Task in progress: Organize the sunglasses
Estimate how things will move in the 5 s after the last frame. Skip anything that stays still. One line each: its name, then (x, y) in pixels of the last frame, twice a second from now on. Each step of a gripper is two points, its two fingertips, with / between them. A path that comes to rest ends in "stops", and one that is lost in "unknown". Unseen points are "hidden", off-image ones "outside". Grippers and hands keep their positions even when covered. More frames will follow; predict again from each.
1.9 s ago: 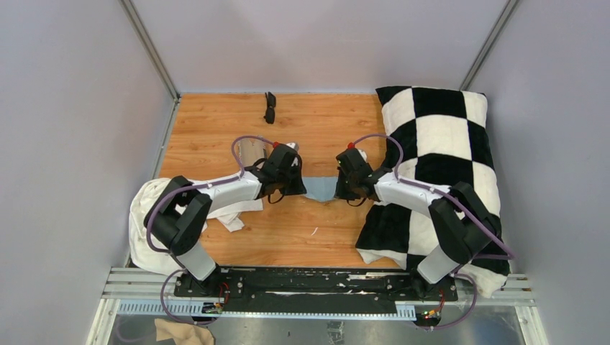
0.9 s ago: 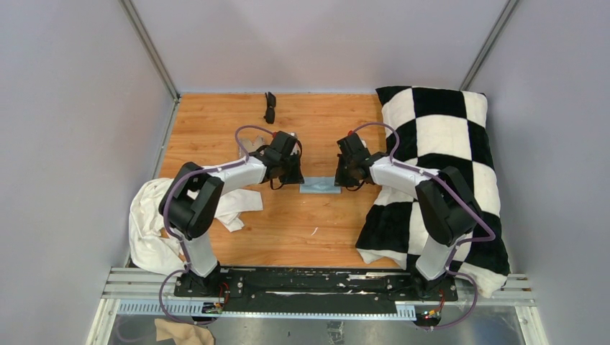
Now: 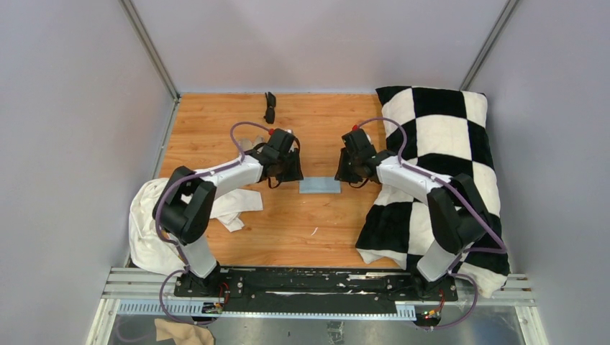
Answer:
robot's left gripper: (295, 178)/(302, 177) (301, 180)/(307, 179) (309, 187)/(313, 186) (309, 191)/(313, 190) (316, 186)/(320, 185) (314, 191)/(318, 190) (311, 191)/(315, 190) (308, 193)/(312, 192) (303, 194)/(307, 193) (295, 187)/(300, 186) (265, 162)/(272, 160)
robot's right gripper: (337, 178)/(341, 178) (337, 181)/(338, 181) (328, 192)/(328, 192) (327, 192)/(327, 192) (324, 189)/(324, 189) (329, 190)/(329, 190) (339, 191)/(339, 191) (341, 191)/(341, 191) (342, 191)/(342, 191) (343, 184)/(345, 184) (351, 178)/(355, 178)

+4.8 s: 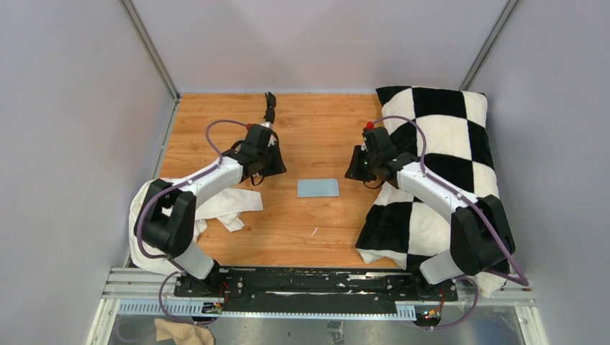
tan glasses case: hidden (253, 158) (263, 158) (279, 163) (284, 169) (287, 169) (287, 168) (288, 167) (288, 165) (296, 159) (303, 152)
robot's left gripper: (279, 171)/(285, 169) (258, 147)/(265, 144) (273, 158)/(278, 157) (289, 167)/(295, 167) (293, 173)/(301, 175) (293, 158)/(301, 161) (272, 161)/(281, 161) (277, 170)/(283, 169) (274, 174)/(277, 174) (284, 173)/(286, 172) (292, 160)/(295, 159)
robot's right gripper: (346, 175)/(350, 176) (353, 178)/(357, 179) (354, 181)/(358, 181) (354, 182)/(358, 183) stops

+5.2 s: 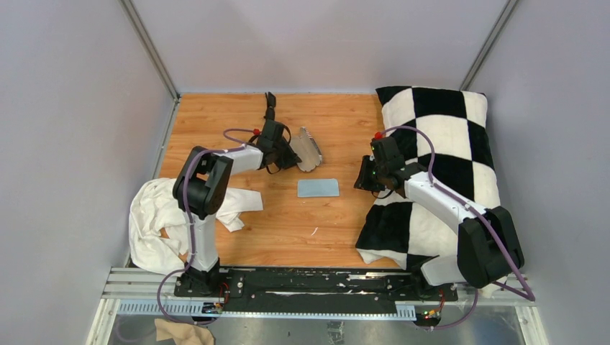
robot's left gripper: (297, 162)/(300, 160) (300, 166)/(304, 162) (297, 146)/(304, 142) (296, 126)/(303, 123) (300, 133)/(305, 132) (294, 146)/(296, 145) (288, 158)/(289, 157) (289, 147)/(291, 143) (286, 155)/(291, 146) (288, 169)/(296, 163) (297, 195)/(305, 192)
robot's right gripper: (355, 186)/(360, 186) (355, 186)/(359, 186) (352, 188)/(357, 188) (354, 189)/(358, 190) (354, 190)/(358, 190) (354, 190)/(358, 191) (353, 193)/(357, 193) (353, 193)/(357, 193) (352, 193)/(357, 193) (340, 189)/(348, 190) (332, 189)/(339, 191)

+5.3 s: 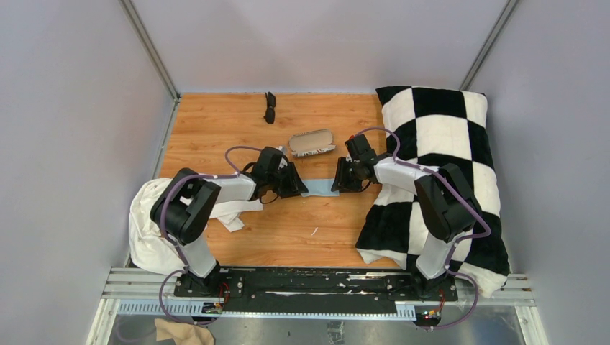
light blue cleaning cloth: (318, 188) (318, 188) (318, 188) (319, 188) (319, 188) (320, 188) (320, 188) (319, 188) (319, 184) (317, 160) (314, 143)
robot's left gripper: (300, 193)/(307, 190) (291, 190)/(301, 188) (298, 189)/(304, 187) (302, 189)/(305, 188) (305, 189)/(305, 189) (306, 188)/(306, 188) (306, 188)/(306, 188) (306, 188)/(306, 188) (305, 189)/(305, 189) (308, 164)/(308, 164) (306, 140)/(306, 140)
robot's right gripper: (332, 189)/(339, 191) (333, 189)/(339, 191) (333, 189)/(340, 190) (333, 189)/(340, 190) (334, 189)/(338, 189) (335, 185)/(341, 186) (333, 185)/(338, 186) (334, 186)/(334, 186) (333, 183)/(333, 183) (327, 153)/(327, 153) (323, 135)/(323, 135)

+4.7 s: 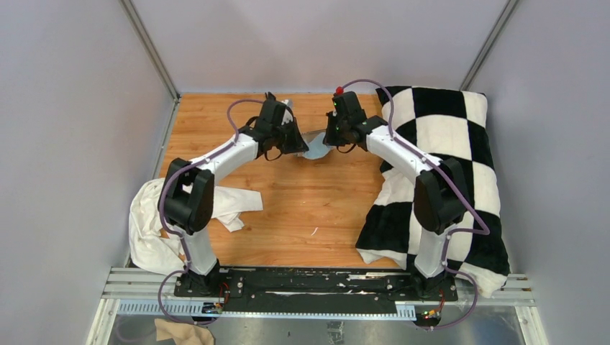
robot's left gripper: (308, 149)/(308, 149) (305, 138)/(305, 138) (305, 145)/(305, 145) (302, 152)/(302, 152) (300, 152)/(300, 152) (298, 152)/(298, 152) (297, 155)/(297, 155) (295, 156)/(298, 155) (293, 154)/(297, 153) (291, 151)/(296, 150) (290, 148)/(295, 147)
robot's right gripper: (325, 142)/(325, 142) (323, 133)/(323, 133) (325, 139)/(325, 139) (329, 151)/(329, 151) (330, 152)/(330, 152) (329, 152)/(329, 152) (329, 154)/(329, 154) (329, 156)/(331, 156) stops

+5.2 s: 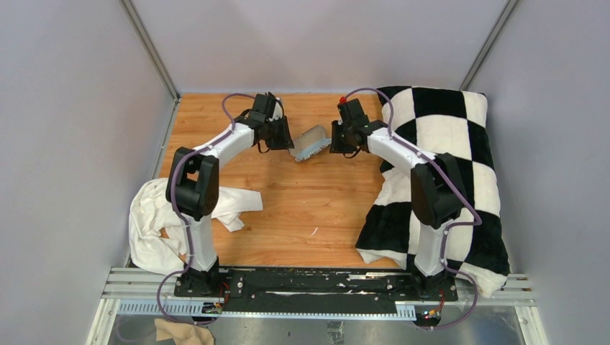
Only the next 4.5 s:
black sunglasses: hidden (271, 108) (271, 108) (271, 108) (271, 111) (268, 129) (272, 157) (292, 180) (312, 202) (317, 209)
robot's left gripper: (288, 147)/(293, 146) (268, 121)/(276, 119) (259, 117)/(274, 111) (265, 118)/(273, 113) (268, 118)/(272, 116) (266, 133)/(269, 131) (268, 176)/(271, 174) (295, 210)/(299, 209) (313, 214)/(325, 212) (280, 191)/(292, 186)
robot's right gripper: (331, 151)/(336, 151) (339, 163)/(349, 163) (340, 163)/(350, 163) (340, 166)/(350, 166) (339, 166)/(349, 166) (339, 167)/(348, 167) (342, 172)/(351, 172) (344, 177)/(353, 177) (341, 182)/(353, 183) (323, 195)/(335, 193)

